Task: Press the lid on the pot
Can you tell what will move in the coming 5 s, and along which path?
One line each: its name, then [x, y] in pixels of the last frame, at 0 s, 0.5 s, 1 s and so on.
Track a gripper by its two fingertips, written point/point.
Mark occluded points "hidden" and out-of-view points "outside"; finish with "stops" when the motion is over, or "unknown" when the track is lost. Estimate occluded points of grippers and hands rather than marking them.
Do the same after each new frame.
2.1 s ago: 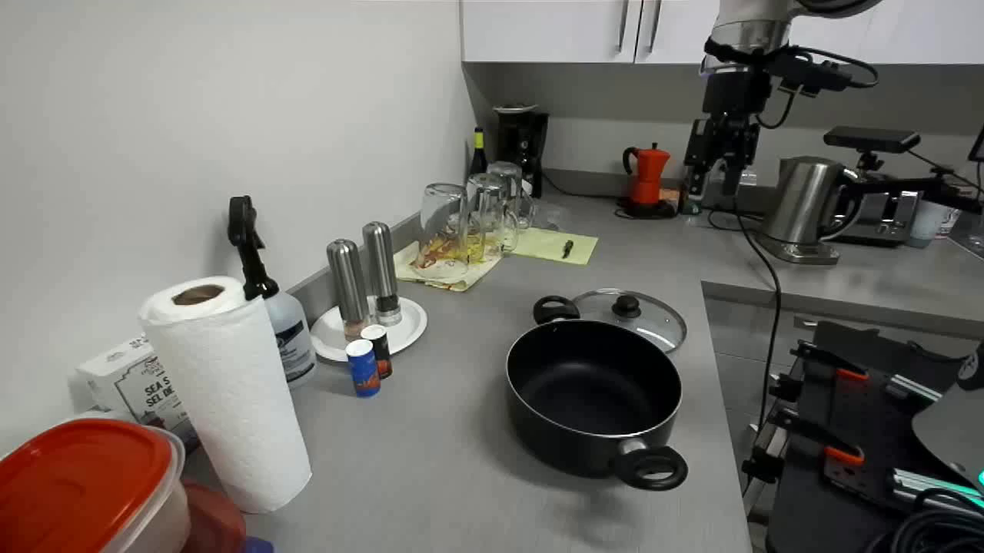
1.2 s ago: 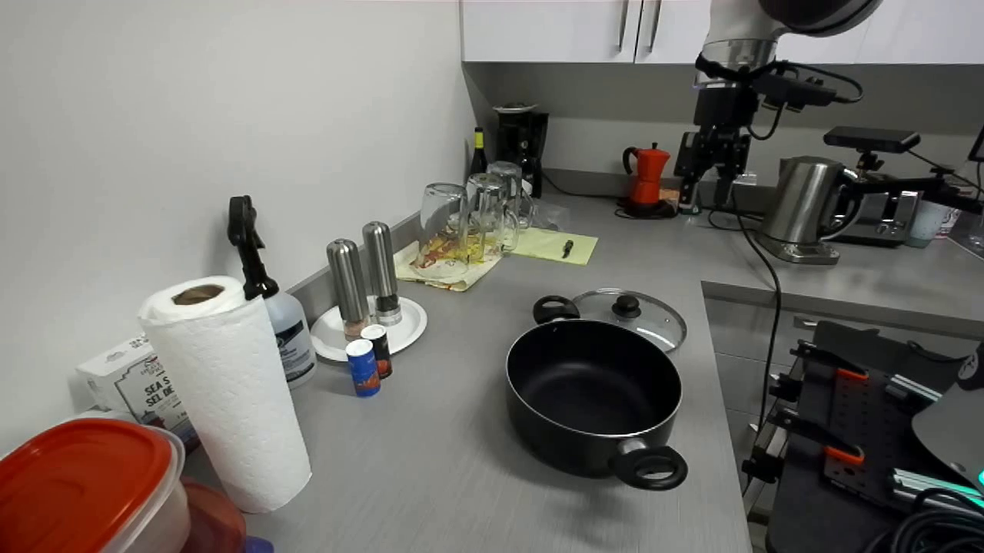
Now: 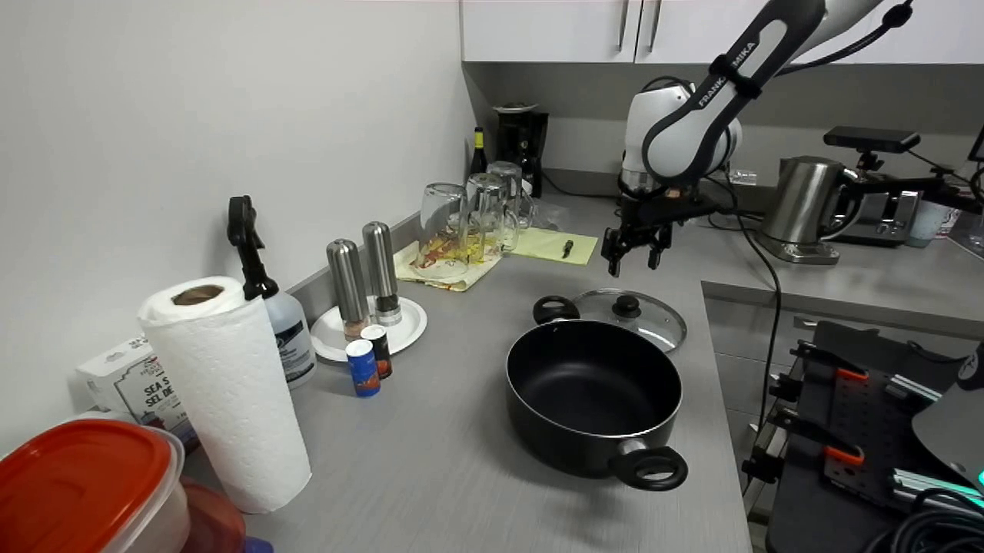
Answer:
glass pot lid with black knob: [626, 320] [626, 320] [626, 320] [626, 320] [625, 314] [624, 308] [620, 279] [614, 238] [612, 242] [612, 269] [615, 298]
gripper: [651, 266]/[617, 274] [645, 284]/[611, 293] [645, 289]/[610, 298] [647, 296]/[612, 305] [639, 303]/[620, 308] [637, 299]/[619, 303] [638, 254]/[620, 257] [631, 210]/[615, 215] [620, 216]/[607, 224] [618, 241]/[609, 253] [620, 267]/[615, 282]

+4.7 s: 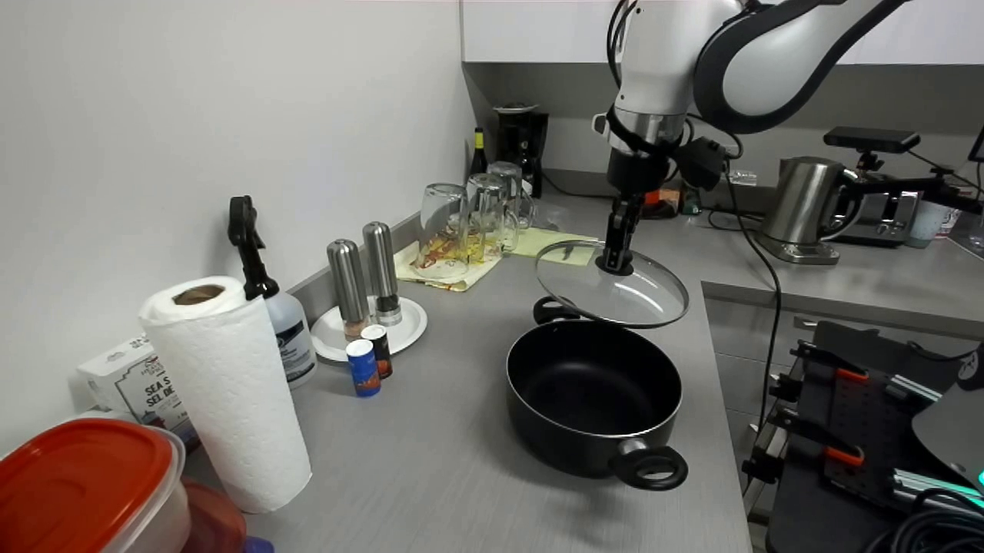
glass pot lid with black knob: [612, 281] [618, 312] [612, 336] [602, 344] [596, 352] [597, 361] [598, 365] [598, 366] [599, 368] [603, 376] [604, 379]
gripper: [619, 252]/[611, 265] [620, 280]/[618, 298] [610, 302]/[611, 323] [598, 310]/[600, 332] [592, 314]/[596, 337] [595, 323]/[599, 347] [595, 326]/[600, 351] [595, 327]/[599, 352] [595, 328]/[599, 352] [599, 335]/[602, 359] [600, 337]/[604, 362]

